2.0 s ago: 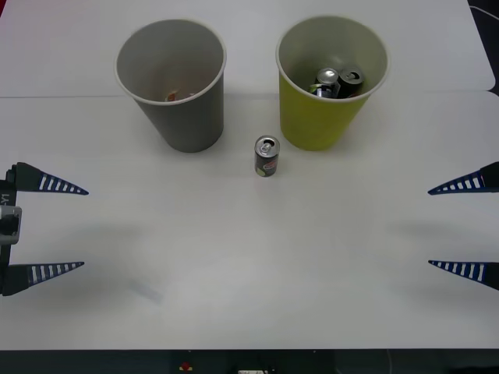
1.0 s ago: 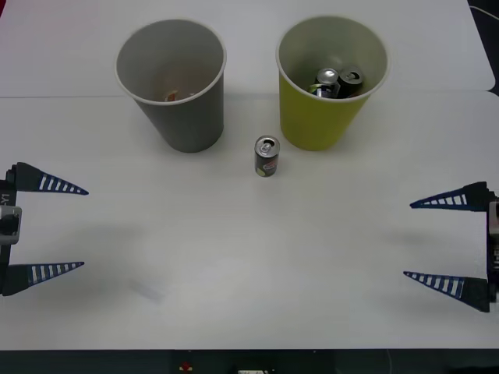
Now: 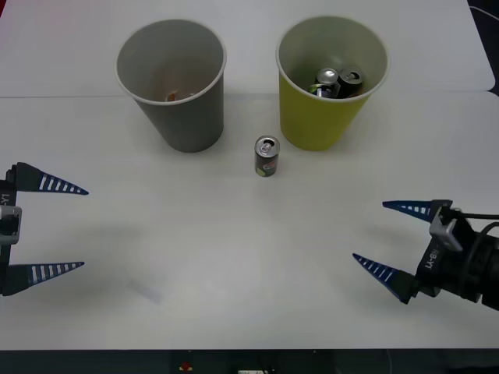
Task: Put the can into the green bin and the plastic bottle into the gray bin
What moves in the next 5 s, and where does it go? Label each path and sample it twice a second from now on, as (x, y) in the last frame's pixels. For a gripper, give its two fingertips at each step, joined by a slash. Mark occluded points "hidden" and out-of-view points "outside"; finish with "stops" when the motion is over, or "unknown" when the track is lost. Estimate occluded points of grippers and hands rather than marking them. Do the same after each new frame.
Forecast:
robot's right gripper: (358, 254)/(385, 207) (337, 244)/(374, 207) (314, 233)/(357, 206) (295, 216)/(340, 199) (278, 198)/(322, 186) (261, 188)/(305, 177) (246, 181)/(290, 170) (242, 170)/(285, 159) (241, 158)/(284, 148) (244, 155)/(276, 147) (259, 152)/(262, 151)

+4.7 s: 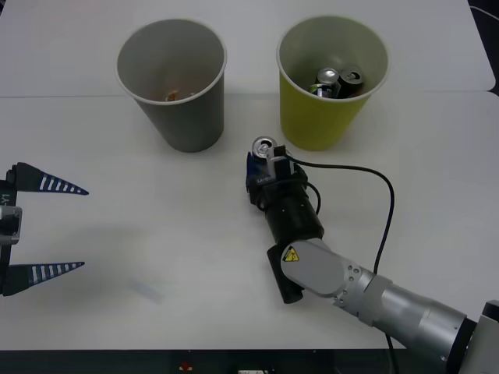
black soda can: (264, 157) (267, 157) (272, 164) (287, 174) (316, 177) (348, 175) (377, 163) (389, 124) (401, 85) (401, 53) (377, 35)
robot's right gripper: (250, 154)/(270, 149) (260, 152)/(263, 151) (263, 157)/(266, 156) (275, 171)/(278, 170) (301, 173)/(303, 171) (334, 173)/(336, 170) (362, 159)/(364, 157) (386, 131)/(389, 129) (400, 90)/(402, 88) (387, 52)/(389, 50) (365, 35)/(367, 33)

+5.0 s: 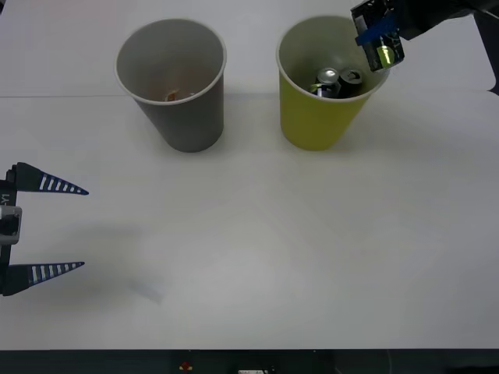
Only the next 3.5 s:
black soda can: (377, 35) (357, 58) (336, 80) (321, 95) (322, 99) stops
robot's right gripper: (365, 35)/(367, 33) (338, 33)/(341, 32) (322, 39)/(350, 23) (340, 39)/(377, 15) (381, 61)/(412, 25) (425, 128)/(447, 73) (454, 189)/(463, 125) (467, 224)/(466, 158)

